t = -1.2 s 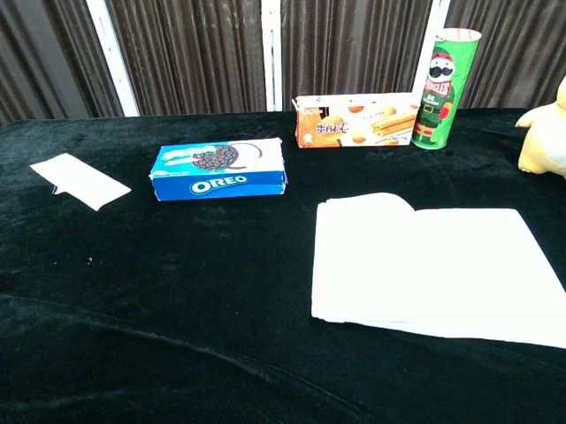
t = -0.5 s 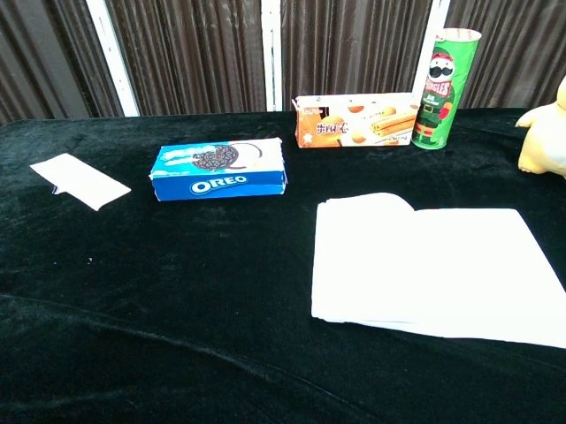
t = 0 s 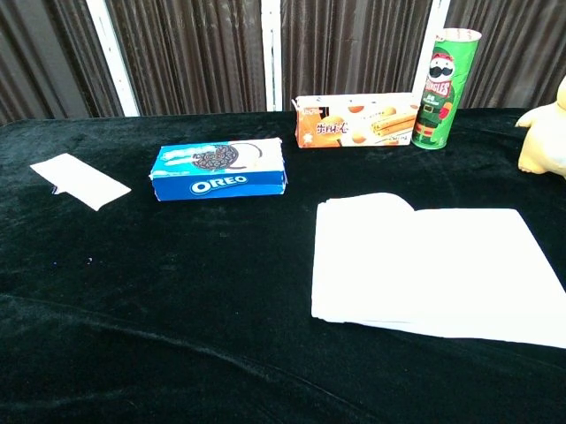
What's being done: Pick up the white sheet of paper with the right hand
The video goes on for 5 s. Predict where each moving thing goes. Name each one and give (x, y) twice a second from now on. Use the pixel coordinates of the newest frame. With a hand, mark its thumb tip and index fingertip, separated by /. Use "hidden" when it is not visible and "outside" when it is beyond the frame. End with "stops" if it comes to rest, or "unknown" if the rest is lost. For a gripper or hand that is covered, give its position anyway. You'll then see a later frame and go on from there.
open book with white pages: (434, 268) (434, 268) (434, 268) (434, 268) (434, 268) (434, 268) (435, 267) (437, 265) (441, 258) (459, 236) (499, 219)
right robot hand: outside (480, 257)/(438, 153) (424, 297)/(387, 189) (376, 307)/(351, 200) (362, 316)/(341, 211) (353, 325)/(336, 221) (358, 328)/(340, 228) (362, 326)/(344, 227) (366, 309)/(346, 218) (389, 258)/(374, 178) (465, 213)/(455, 132)

